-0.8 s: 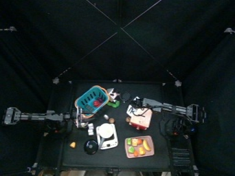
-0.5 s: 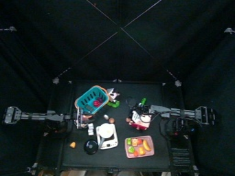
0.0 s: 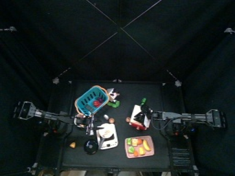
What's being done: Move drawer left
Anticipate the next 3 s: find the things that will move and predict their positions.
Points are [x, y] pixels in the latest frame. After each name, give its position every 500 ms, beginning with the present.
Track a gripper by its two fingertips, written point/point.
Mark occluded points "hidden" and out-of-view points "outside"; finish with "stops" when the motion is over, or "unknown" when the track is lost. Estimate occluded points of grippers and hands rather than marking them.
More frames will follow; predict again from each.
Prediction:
cream and red toy safe box: [140, 118] [140, 118] [140, 118] [140, 118] [139, 116] [138, 115] [136, 113]
brown egg: [128, 119] [128, 119] [128, 119] [128, 119] [127, 120] [125, 121] [124, 122]
robot's left gripper: [101, 122]/[100, 130] [113, 122]/[113, 130] [120, 123]/[122, 129] [121, 121]/[123, 128] [121, 121]/[123, 127] [120, 120]/[122, 126] [120, 119]/[123, 124]
robot's right gripper: [134, 120]/[136, 115] [137, 120]/[138, 116] [140, 122]/[141, 118] [146, 126]/[147, 122] [148, 122]/[150, 120] [144, 119]/[147, 116] [144, 119]/[147, 116]

